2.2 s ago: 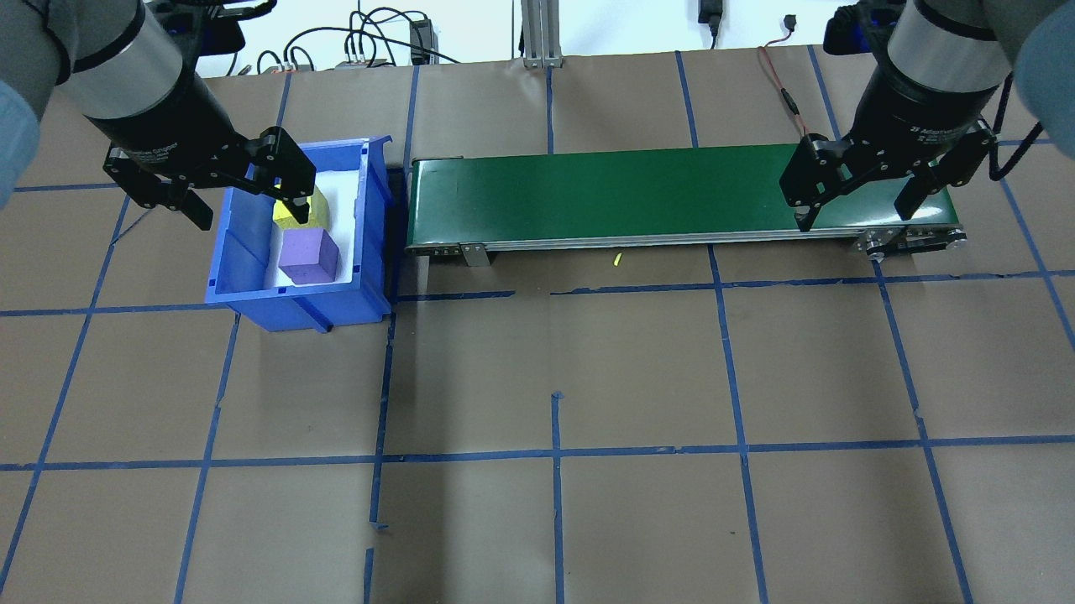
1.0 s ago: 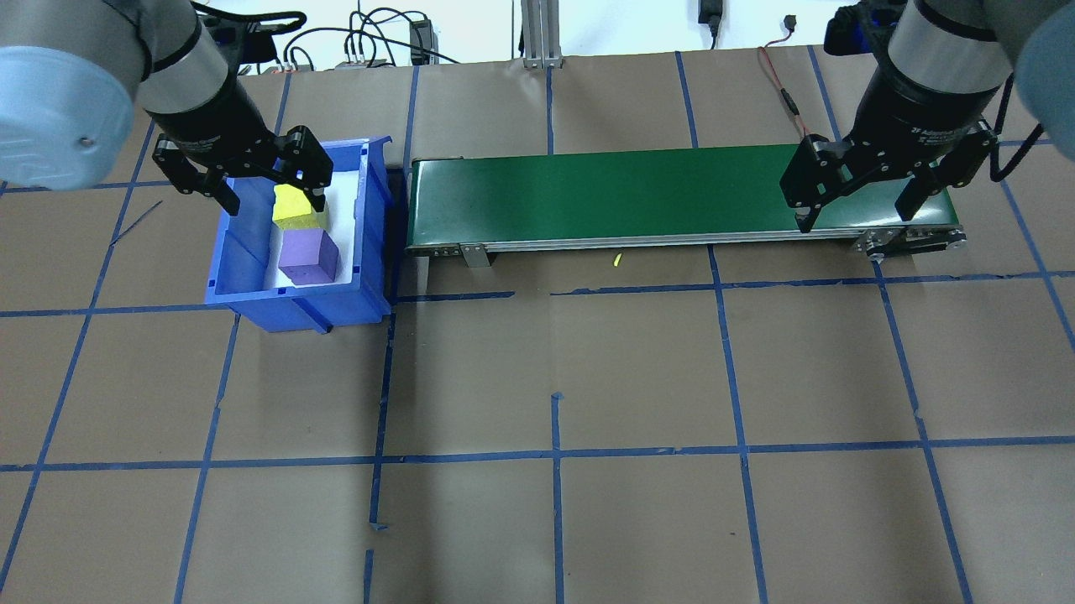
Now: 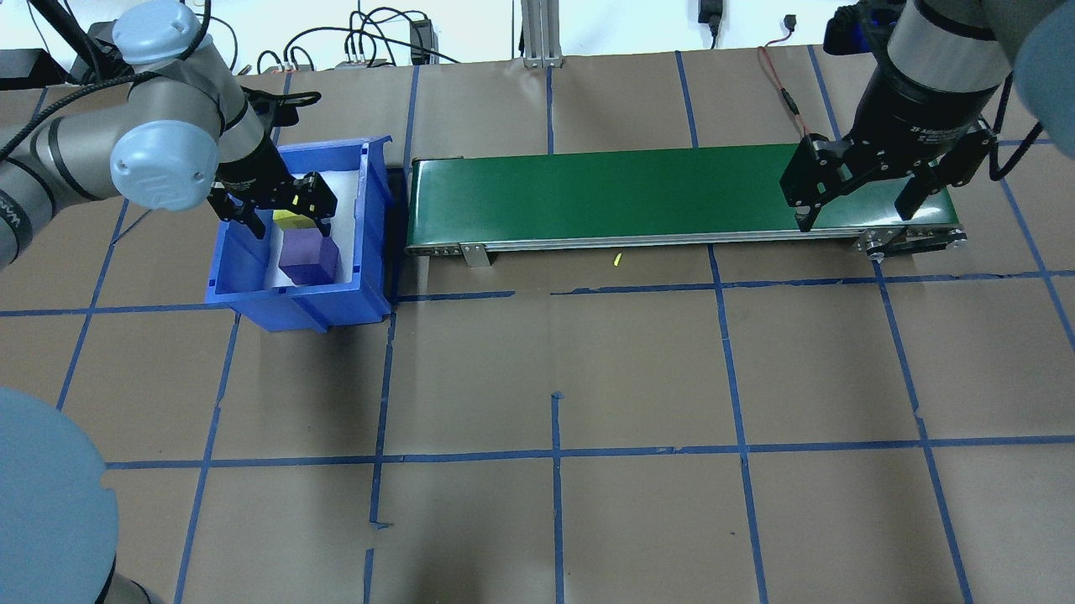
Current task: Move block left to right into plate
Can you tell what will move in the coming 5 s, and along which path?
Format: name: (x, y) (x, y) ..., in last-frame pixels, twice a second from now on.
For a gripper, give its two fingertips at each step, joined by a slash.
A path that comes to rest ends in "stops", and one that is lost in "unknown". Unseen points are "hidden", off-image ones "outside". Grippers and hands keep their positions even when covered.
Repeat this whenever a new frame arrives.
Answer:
purple cube: (307, 257) (307, 257) (308, 246) (301, 155) (381, 145) (443, 171) (463, 187) (485, 185) (507, 182) (530, 181) (552, 180)
robot's left gripper: (264, 233)/(325, 232) (297, 257)/(322, 256) (293, 237)/(312, 236) (288, 156)/(310, 153) (394, 141)/(417, 140) (418, 161)/(473, 161) (418, 189)/(478, 190) (362, 146)/(427, 143) (259, 161)/(323, 152) (263, 199)/(322, 189) (281, 213)/(324, 206)
robot's right gripper: (805, 224)/(899, 214) (805, 224)/(899, 214) (805, 225)/(899, 214) (805, 225)/(899, 214) (804, 225)/(899, 215) (799, 227)/(890, 214) (746, 192)/(820, 184) (693, 160)/(756, 167) (663, 152)/(721, 172) (652, 153)/(709, 178) (642, 148)/(695, 176)

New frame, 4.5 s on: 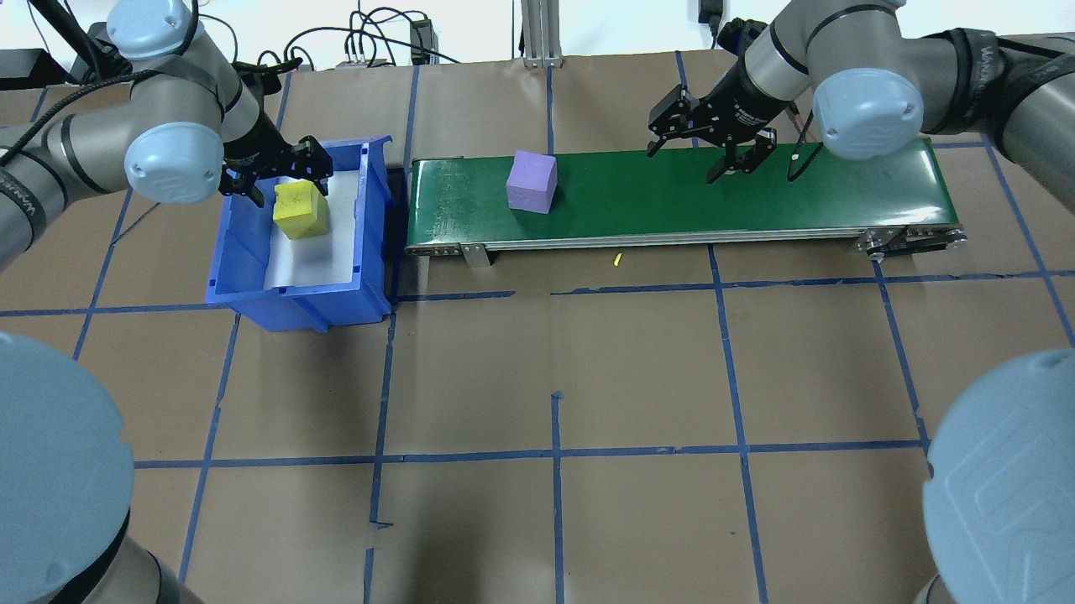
purple cube: (531, 181) (553, 180) (576, 180) (599, 179) (621, 177) (643, 176) (666, 176) (695, 178) (803, 161) (1000, 218) hidden
yellow cube: (301, 210) (303, 210) (305, 206) (311, 186) (349, 175) (419, 187) (441, 191) (461, 190) (483, 188) (505, 188) (525, 187)
robot's left gripper: (263, 200)/(323, 190) (284, 214)/(323, 207) (300, 211)/(314, 209) (295, 187)/(310, 185) (342, 165)/(359, 162) (408, 186)/(429, 185) (413, 189)/(470, 185) (394, 164)/(456, 162) (288, 165)/(364, 162) (225, 206)/(314, 200) (217, 210)/(308, 203)
robot's right gripper: (651, 153)/(707, 178) (642, 148)/(695, 176) (641, 157)/(693, 185) (642, 157)/(695, 185) (643, 148)/(695, 176) (642, 152)/(694, 180) (645, 154)/(696, 181) (677, 176)/(695, 181) (764, 156)/(784, 152) (995, 206)/(1015, 195) outside

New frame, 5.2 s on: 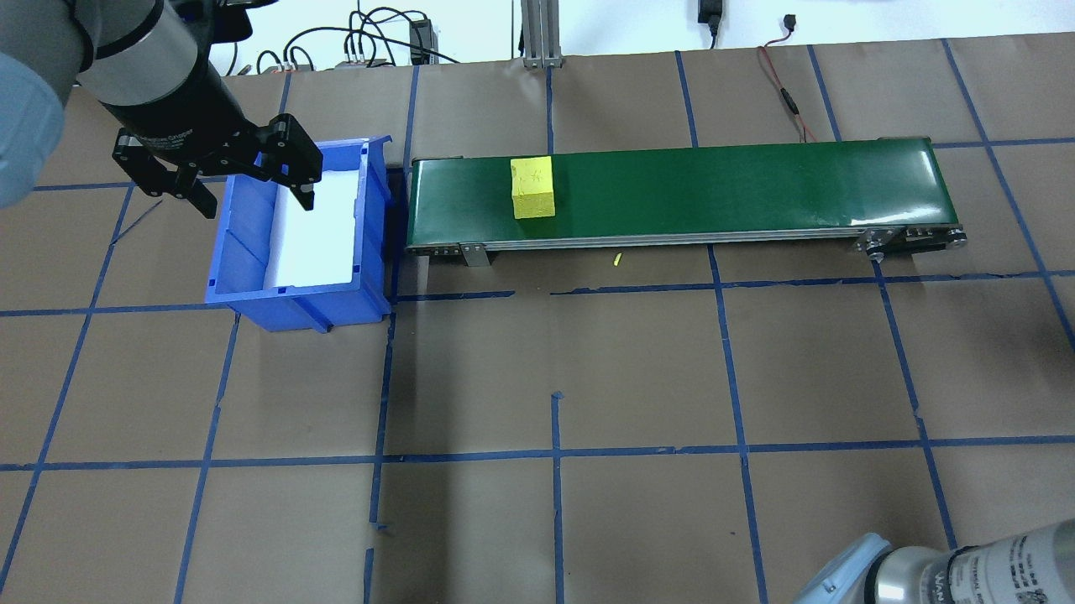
yellow cube: (532, 186) (560, 186) (583, 185) (605, 184) (628, 182) (651, 181) (674, 181) (695, 181) (720, 183) (805, 175) (962, 200)
robot's right gripper: outside outside outside (943, 195)/(1005, 176) (762, 160)/(828, 159) (701, 167)/(763, 177) (686, 162)/(745, 174) (685, 165)/(742, 177) (693, 183)/(730, 189) (787, 181)/(820, 172) (985, 218)/(1020, 205)

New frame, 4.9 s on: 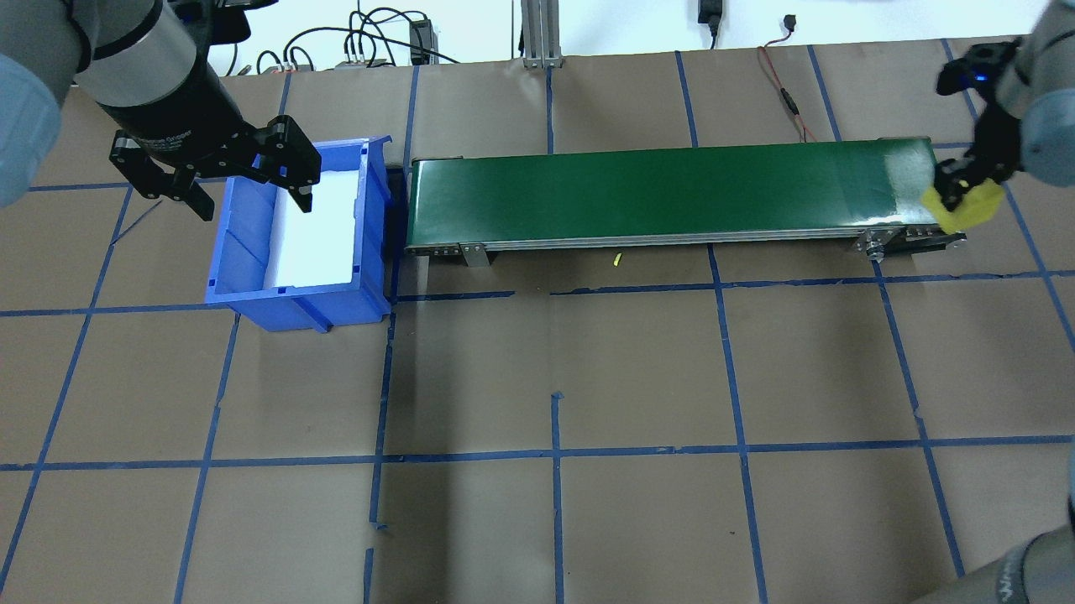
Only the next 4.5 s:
robot's right gripper: (954, 209)/(990, 196) outside outside outside outside outside (921, 160)/(997, 134) (754, 141)/(841, 120) (744, 177)/(831, 152) (748, 185)/(836, 161)

